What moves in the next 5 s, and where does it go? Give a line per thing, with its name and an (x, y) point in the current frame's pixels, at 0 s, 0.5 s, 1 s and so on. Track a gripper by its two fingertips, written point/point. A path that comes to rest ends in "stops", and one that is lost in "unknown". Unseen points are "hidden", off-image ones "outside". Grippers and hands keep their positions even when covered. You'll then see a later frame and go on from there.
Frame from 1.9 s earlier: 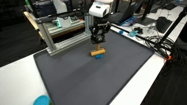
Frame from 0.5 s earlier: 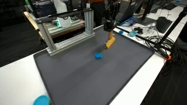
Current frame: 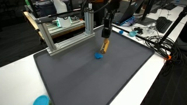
wooden hand roller: (105, 45) (106, 45) (103, 40) (98, 43) (94, 46) (93, 49) (97, 49) (99, 51) (96, 53) (97, 53) (98, 53)
gripper: (106, 32)/(108, 28) (108, 31)/(108, 27) (105, 25)/(102, 21) (101, 28)/(98, 25) (99, 35)/(97, 32) (94, 35)/(92, 32) (98, 35)/(95, 32) (101, 37)/(98, 35) (99, 41)/(96, 38) (101, 40)/(98, 38) (102, 40)/(99, 38)

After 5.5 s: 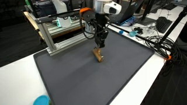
wooden hand roller: (98, 54) (99, 54) (99, 54) (100, 53) (103, 51) (105, 48) (100, 49) (100, 50) (100, 51) (101, 52) (102, 52)
gripper: (101, 43)/(98, 39) (99, 44)/(96, 40) (100, 43)/(96, 40) (100, 41)/(97, 38) (102, 41)/(99, 38) (106, 37)/(103, 34) (101, 35)/(99, 32) (102, 38)/(100, 35) (101, 40)/(99, 37) (101, 38)/(99, 34) (101, 40)/(99, 37)

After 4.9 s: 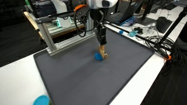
wooden hand roller: (103, 52) (100, 53) (99, 54) (100, 54) (101, 53) (102, 53) (104, 52) (110, 47) (101, 36) (94, 27) (95, 23)
gripper: (102, 40)/(100, 36) (99, 42)/(97, 38) (98, 43)/(96, 39) (100, 43)/(98, 39) (101, 42)/(99, 38) (102, 42)/(100, 38) (103, 41)/(101, 38) (110, 35)/(107, 32) (99, 24)/(98, 22) (95, 8)/(96, 7) (96, 8)/(98, 6)

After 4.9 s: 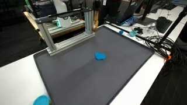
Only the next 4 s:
wooden hand roller: (96, 22) (91, 24) (87, 24) (86, 23) (85, 21) (84, 19) (83, 20) (82, 21) (82, 22)
gripper: (97, 5)/(98, 4) (91, 10)/(94, 8) (83, 7)/(89, 5) (81, 9)/(87, 7) (78, 4)/(83, 2) (79, 3)/(83, 1) (78, 4)/(82, 2) (77, 8)/(82, 6) (76, 9)/(81, 6)

